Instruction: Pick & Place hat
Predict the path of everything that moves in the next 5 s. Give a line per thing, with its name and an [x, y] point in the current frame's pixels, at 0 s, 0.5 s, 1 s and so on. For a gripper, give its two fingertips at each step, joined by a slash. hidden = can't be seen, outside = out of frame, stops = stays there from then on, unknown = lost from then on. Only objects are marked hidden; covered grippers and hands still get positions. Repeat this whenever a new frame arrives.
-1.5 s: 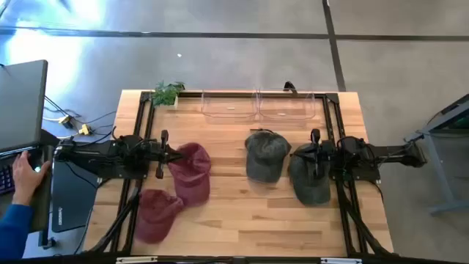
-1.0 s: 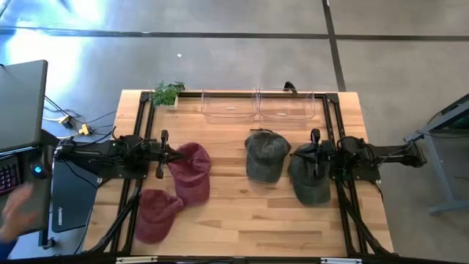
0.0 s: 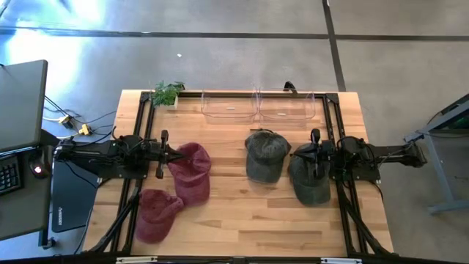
dark gray baseball cap: [267, 156] [267, 156] [267, 156] [267, 156] [267, 156] [267, 156] [267, 157] [258, 171] [258, 171] [258, 175] [254, 177]
robot's left gripper: [185, 156]/[185, 156] [185, 156]/[185, 156] [185, 154]/[185, 154] [185, 150]/[185, 150] [185, 145]/[185, 145] [185, 141]/[185, 141] [186, 146]/[186, 146] [186, 148]/[186, 148] [191, 148]/[191, 148] [195, 149]/[195, 149] [196, 150]/[196, 150]
robot's right gripper: [294, 153]/[294, 153] [294, 153]/[294, 153] [294, 152]/[294, 152] [308, 135]/[308, 135] [276, 135]/[278, 131] [271, 138]/[274, 132] [272, 149]/[276, 143] [258, 155]/[258, 155] [257, 152]/[257, 146] [258, 164]/[257, 158] [254, 166]/[253, 166]

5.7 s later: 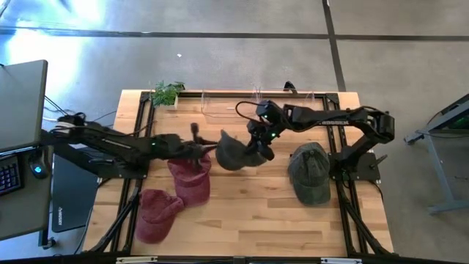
dark gray baseball cap: [239, 153] [247, 128] [252, 94] [251, 91] [248, 97] [245, 98] stops
robot's left gripper: [220, 144]/[220, 146] [212, 128]/[214, 134] [201, 122]/[203, 126] [201, 122]/[202, 126] [203, 122]/[205, 126] [207, 116]/[209, 119] [218, 107]/[220, 110] [232, 99]/[232, 99] [240, 90]/[240, 90] [229, 100]/[229, 100] [203, 145]/[203, 145]
robot's right gripper: [245, 153]/[245, 152] [243, 131]/[243, 130] [247, 80]/[248, 79] [242, 86]/[243, 86] [248, 81]/[249, 81] [245, 87]/[247, 87] [247, 87]/[252, 84] [261, 103]/[265, 98] [257, 116]/[257, 115] [271, 113]/[272, 112] [259, 172]/[259, 170]

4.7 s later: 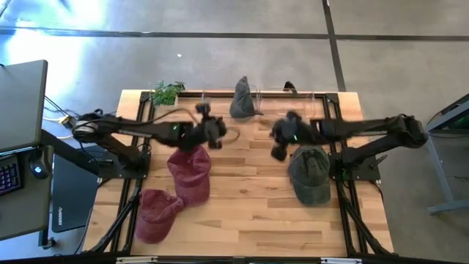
maroon baseball cap: [191, 173] [191, 173] [192, 173] [195, 174] [197, 175] [199, 175] [201, 175] [205, 175] [212, 180] [219, 185] [223, 176]
robot's left gripper: [222, 117]/[222, 117] [187, 155]/[187, 156] [187, 153]/[190, 165] [194, 159]/[194, 162] [206, 160]/[206, 160] [198, 167]/[198, 171] [205, 163]/[205, 171] [210, 166]/[210, 167] [221, 168]/[221, 168] [220, 176]/[220, 176] [222, 175]/[222, 175]
robot's right gripper: [268, 137]/[269, 135] [260, 178]/[260, 177] [263, 186]/[263, 185] [262, 180]/[262, 180] [262, 170]/[263, 169] [262, 176]/[262, 175] [260, 175]/[260, 175] [264, 181]/[264, 181] [258, 187]/[258, 186] [251, 188]/[251, 182] [236, 172]/[239, 158]

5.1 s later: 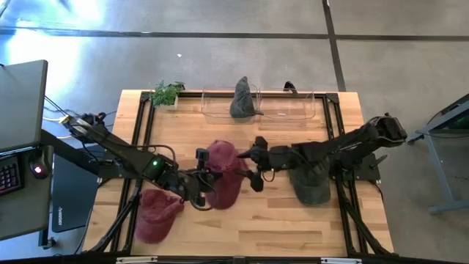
maroon baseball cap: [224, 174] [228, 166] [231, 172] [225, 182] [221, 187] [220, 189] [219, 190] [220, 191] [221, 193] [223, 192] [228, 186]
robot's left gripper: [223, 174]/[223, 174] [226, 172]/[226, 172] [227, 168]/[227, 168] [221, 175]/[221, 176] [219, 175]/[219, 178] [218, 193]/[218, 193] [218, 199]/[218, 199] [210, 192]/[210, 192] stops
robot's right gripper: [235, 172]/[237, 158] [233, 169]/[234, 155] [232, 179]/[230, 174] [240, 169]/[240, 169] [243, 170]/[243, 168] [229, 171]/[232, 162] [229, 174]/[232, 165] [227, 176]/[229, 167] [227, 185]/[227, 181] [236, 181]/[236, 181] [236, 170]/[239, 161]

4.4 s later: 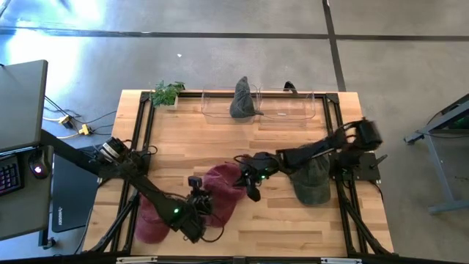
maroon baseball cap: [222, 194] [227, 187] [232, 181] [237, 175] [248, 161] [246, 165] [248, 165] [250, 171] [250, 176] [252, 182] [253, 185]
robot's left gripper: [211, 191]/[211, 191] [212, 191]/[212, 191] [216, 195]/[216, 195] [220, 192]/[220, 192] [220, 182]/[220, 182] [231, 183]/[231, 191] [242, 170]/[241, 180] [245, 176]/[244, 181] [245, 187]/[245, 187] stops
robot's right gripper: [232, 185]/[232, 185] [238, 169]/[240, 163] [229, 178]/[229, 174] [238, 166]/[237, 165] [246, 168]/[246, 168] [246, 170]/[246, 170] [248, 176]/[248, 176] [249, 182]/[249, 182] [250, 182]/[249, 180] [262, 175]/[261, 165] [258, 211]/[255, 196]

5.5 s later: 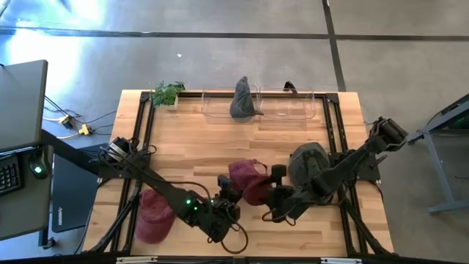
maroon baseball cap: [251, 182] [248, 187] [247, 190] [251, 196] [257, 202] [263, 209] [264, 213] [263, 212] [261, 209] [260, 205] [256, 202]
robot's left gripper: [244, 193]/[244, 193] [244, 192]/[244, 192] [243, 192]/[243, 192] [237, 189]/[236, 198] [255, 185]/[250, 194] [266, 190]/[261, 199] [266, 210]/[259, 217] [261, 215]/[260, 216] [261, 202]/[260, 203] [262, 195]/[262, 196] [263, 192]/[262, 193]
robot's right gripper: [258, 198]/[258, 183] [250, 201]/[250, 185] [247, 194]/[247, 193] [260, 201]/[260, 200] [264, 209]/[264, 209] [272, 220]/[272, 219] [274, 219]/[274, 219] [279, 218]/[279, 217] [283, 210]/[280, 198] [271, 200]/[272, 188] [270, 202]/[269, 201]

